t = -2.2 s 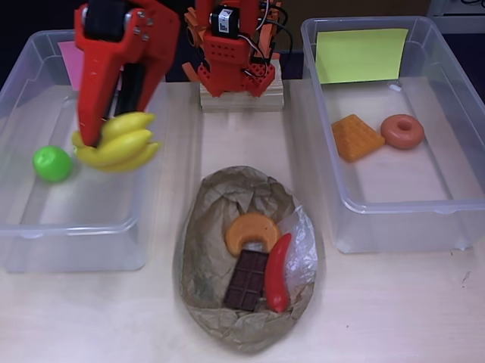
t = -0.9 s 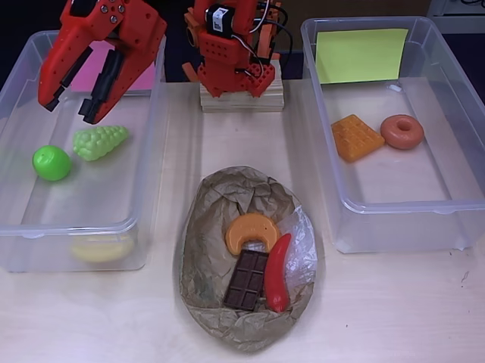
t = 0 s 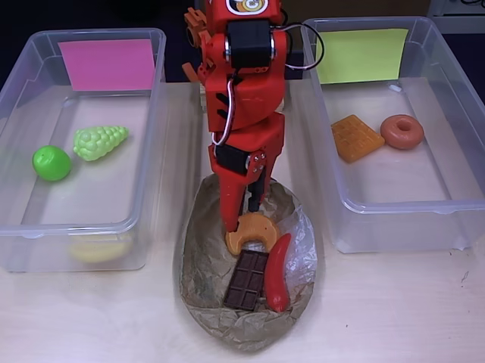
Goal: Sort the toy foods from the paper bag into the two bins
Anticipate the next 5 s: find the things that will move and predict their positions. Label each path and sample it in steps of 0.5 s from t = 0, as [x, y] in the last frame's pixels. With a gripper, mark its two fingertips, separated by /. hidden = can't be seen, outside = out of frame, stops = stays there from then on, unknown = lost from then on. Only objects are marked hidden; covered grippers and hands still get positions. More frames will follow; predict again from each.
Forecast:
orange croissant: [252, 231] [252, 232] [252, 233] [242, 219] [236, 181] [296, 136] [356, 91] [416, 124] [433, 186] [428, 188] [428, 188]
brown chocolate bar: [247, 281] [247, 280] [243, 278] [237, 275] stops
gripper: [256, 209]/[241, 224] [269, 205]/[253, 224] [267, 215]/[249, 242] [268, 218]/[260, 232] [245, 171]/[232, 181] [312, 97]/[295, 101] [388, 68]/[371, 69] [427, 75]/[375, 77] [411, 82]/[361, 83] [363, 103]/[309, 113] [288, 194]/[246, 205]

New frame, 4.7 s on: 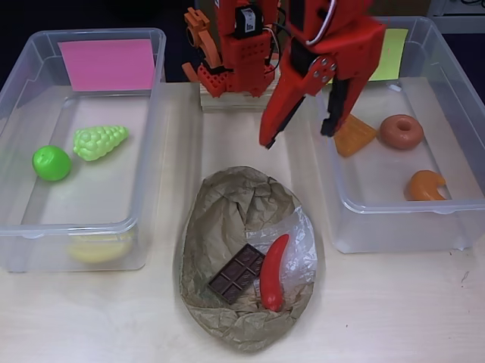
red chili pepper: [272, 272] [272, 272] [272, 272] [273, 272] [275, 272] [273, 256] [242, 200] [177, 125] [120, 88] [110, 106] [125, 127]
gripper: [329, 135]/[278, 149] [279, 223]/[244, 231] [285, 247]/[259, 253] [293, 263]/[267, 270] [287, 269]/[266, 275] [285, 254]/[278, 256] [252, 202]/[245, 203] [187, 124]/[179, 125] [127, 79]/[116, 78] [122, 85]/[93, 81] [129, 99]/[100, 96]

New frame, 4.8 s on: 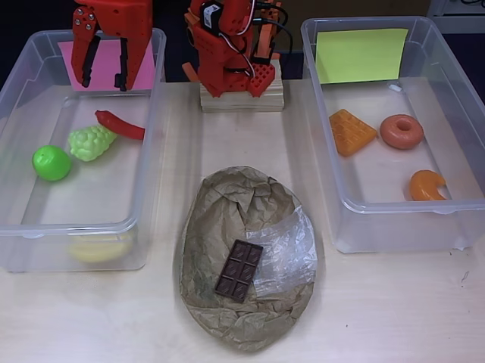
brown chocolate bar: [239, 271] [239, 271] [239, 271] [239, 271] [239, 271] [239, 271] [239, 271] [247, 269] [255, 268] [263, 267] [286, 195]
gripper: [126, 90]/[97, 87] [135, 126]/[103, 126] [214, 189]/[193, 194] [264, 232]/[242, 230] [275, 252]/[213, 247] [284, 281]/[227, 279] [282, 283]/[228, 281] [282, 284]/[236, 284] [279, 288]/[251, 288] [277, 272]/[269, 272] [278, 228]/[273, 228]

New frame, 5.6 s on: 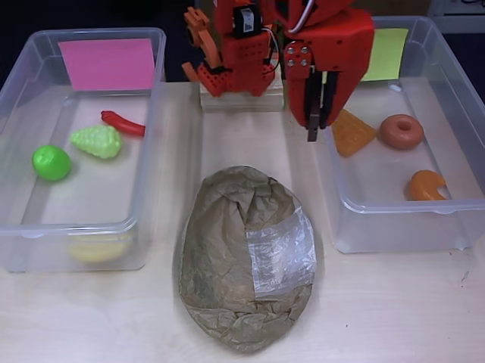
brown chocolate bar: [314, 108] [343, 128] [371, 148] [394, 164] stops
gripper: [319, 127]/[317, 127] [393, 130]/[391, 129] [427, 145]/[419, 145] [427, 158]/[399, 157] [393, 138]/[368, 135] [354, 118]/[350, 118] [302, 118]/[299, 118] [247, 168]/[247, 168] [232, 164]/[232, 164] [232, 158]/[232, 158] [234, 156]/[234, 156]

